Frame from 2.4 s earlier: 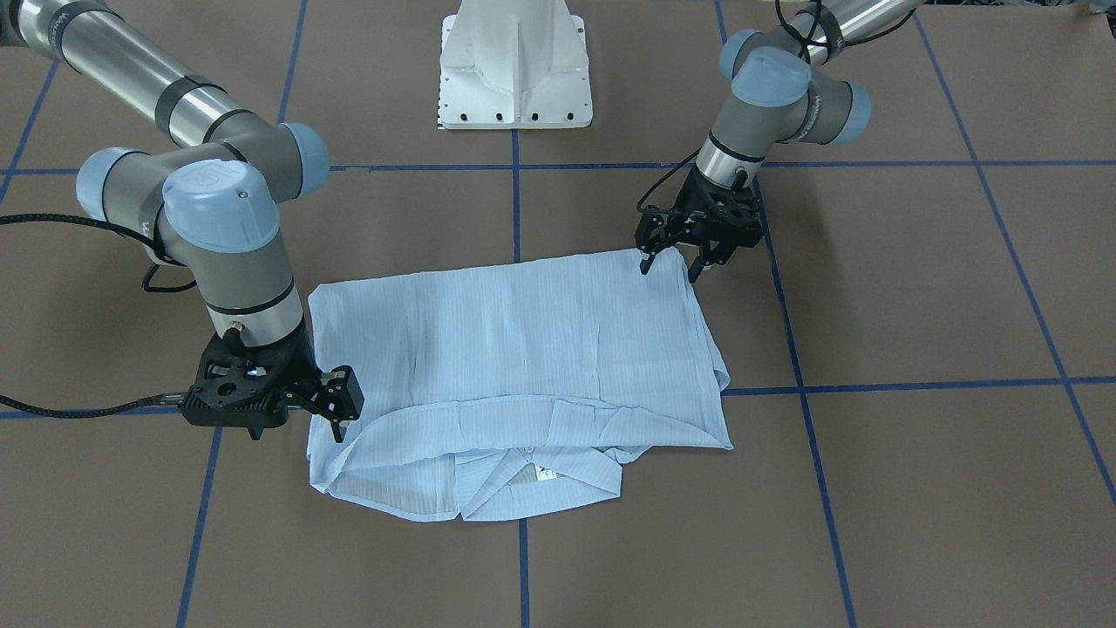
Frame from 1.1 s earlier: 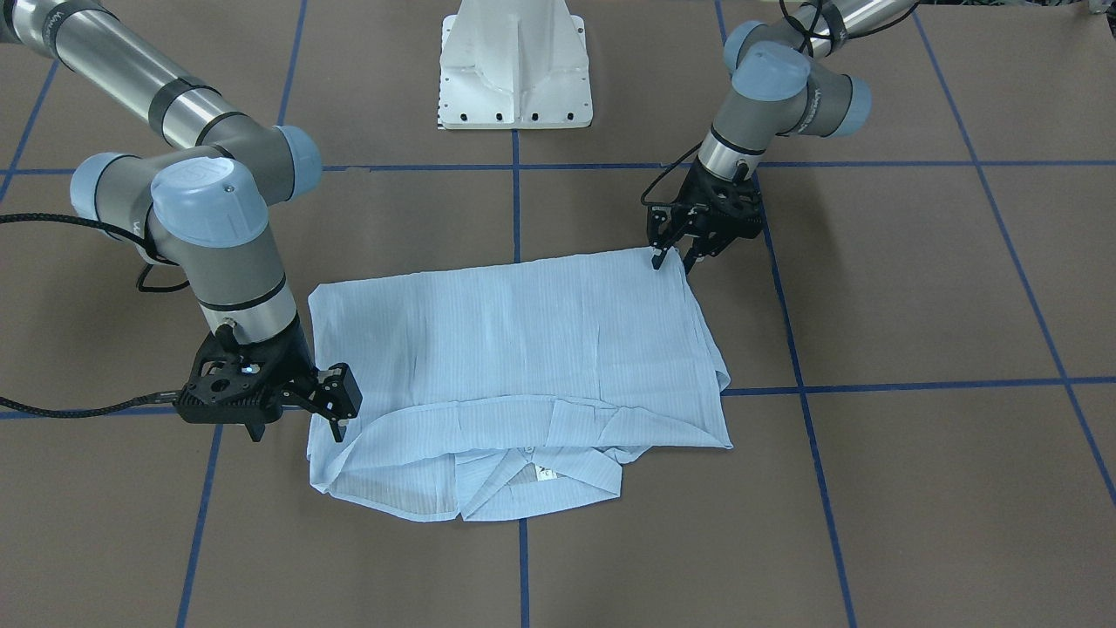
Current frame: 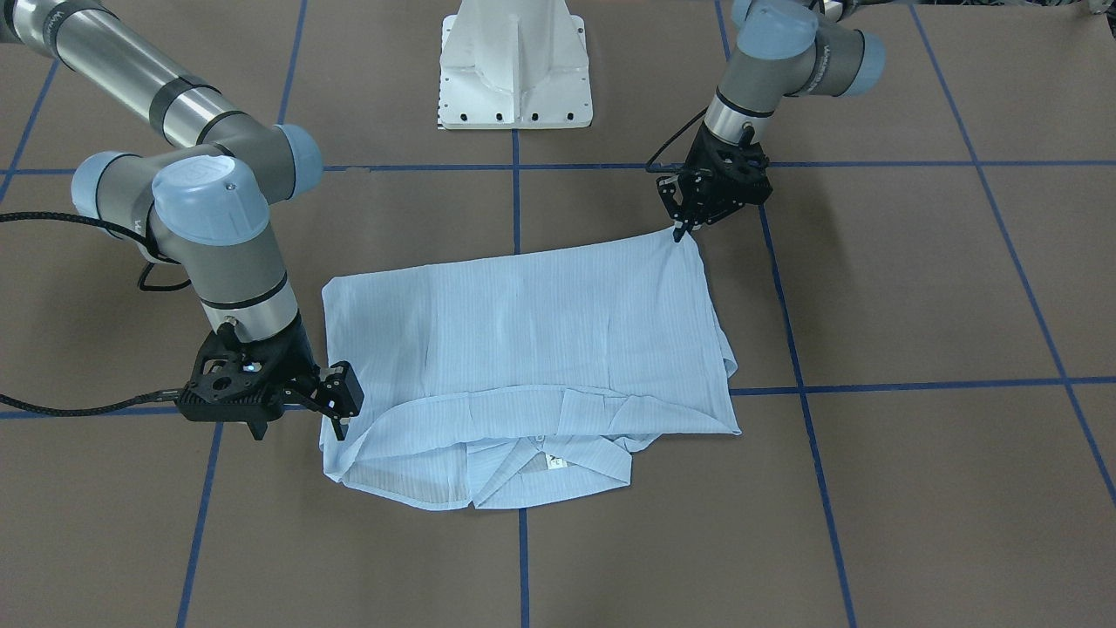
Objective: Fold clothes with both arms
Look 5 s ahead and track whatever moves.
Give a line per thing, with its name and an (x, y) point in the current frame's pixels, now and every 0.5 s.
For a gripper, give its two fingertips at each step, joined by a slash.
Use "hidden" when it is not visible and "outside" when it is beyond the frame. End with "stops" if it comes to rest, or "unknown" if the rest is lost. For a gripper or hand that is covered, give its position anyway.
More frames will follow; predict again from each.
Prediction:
light blue shirt: (527, 366) (563, 400) (600, 434) (624, 455) stops
robot's left gripper: (681, 242)/(680, 242) (755, 319)/(754, 319) (805, 491)/(804, 491) (823, 564)/(820, 564) (842, 522)/(772, 506) (845, 508)/(771, 490) (849, 500)/(775, 482) stops
robot's right gripper: (341, 435)/(266, 435) (358, 426)/(284, 426) (416, 383)/(346, 384) (461, 350)/(392, 350) (507, 318)/(445, 304) (517, 301)/(464, 280) (510, 317)/(463, 297) (514, 329)/(471, 310) (512, 327)/(475, 312) (508, 322)/(466, 304) (506, 320)/(464, 301)

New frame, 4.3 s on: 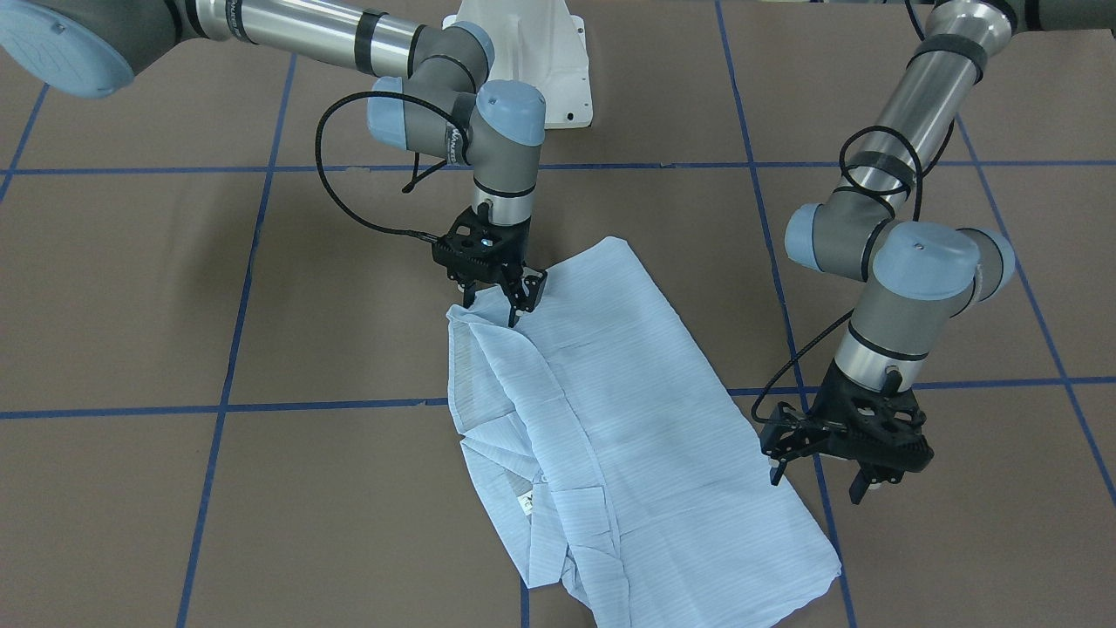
light blue shirt: (624, 455) (624, 455) (624, 455) (624, 455) (624, 455) (624, 455) (624, 455) (624, 455) (624, 455) (624, 455) (605, 430)
robot's left gripper: (849, 500)/(775, 482) (848, 499)/(775, 481) (848, 499)/(775, 481) (849, 499)/(775, 481) (838, 488)/(766, 470) (766, 368)/(706, 351) (686, 273)/(638, 265) (656, 257)/(619, 255) (638, 252)/(606, 249) (631, 253)/(608, 252) (619, 252)/(619, 252)
robot's right gripper: (510, 324)/(470, 307) (506, 321)/(463, 302) (507, 317)/(468, 299) (500, 312)/(482, 304) (500, 300)/(499, 299) stops

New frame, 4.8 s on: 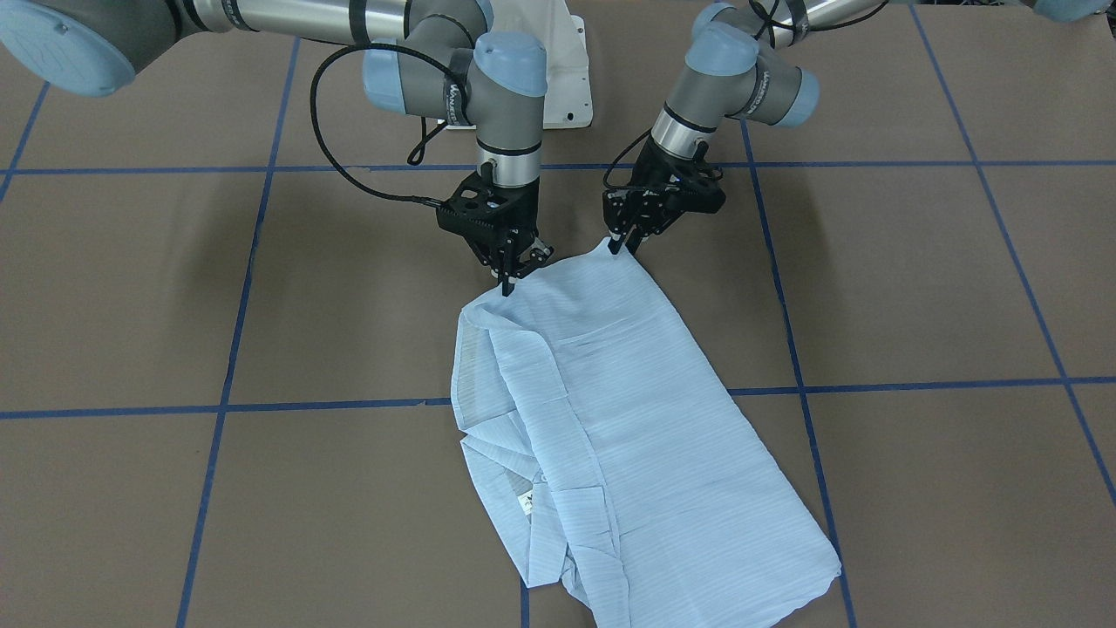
light blue shirt: (624, 455) (585, 404) (545, 353) (522, 311) (517, 284) (521, 305) (526, 326) (529, 339) (531, 348) (533, 356) (534, 358)
robot's left gripper: (628, 253)/(612, 252) (616, 249)/(616, 249) (584, 196)/(584, 196) (554, 91)/(554, 91) (557, 84)/(557, 84) (572, 147)/(572, 147) (606, 239)/(606, 239) (637, 324)/(636, 324) (663, 369)/(662, 369) (665, 391)/(664, 391) (681, 389)/(637, 385)
robot's right gripper: (505, 293)/(505, 293) (499, 292)/(498, 292) (445, 219)/(445, 218) (428, 111)/(427, 111) (436, 133)/(435, 133) (449, 201)/(448, 201) (468, 259)/(467, 259) (486, 326)/(485, 326) (509, 382)/(509, 382) (510, 417)/(509, 416) (532, 431)/(495, 422)

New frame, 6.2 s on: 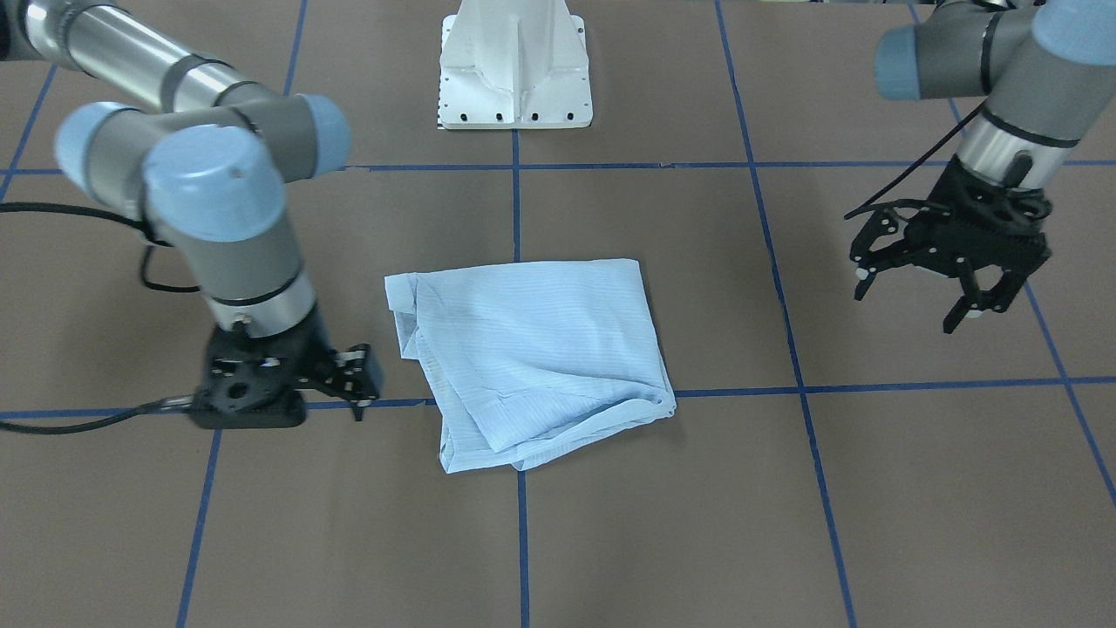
robot's left gripper: (940, 330)/(859, 299) outside/(1055, 248) outside outside/(1113, 199) outside/(1088, 179) outside/(1088, 183) outside/(1111, 178) outside stops
robot's right gripper: (358, 415)/(275, 417) (17, 387)/outside outside outside outside outside outside stops

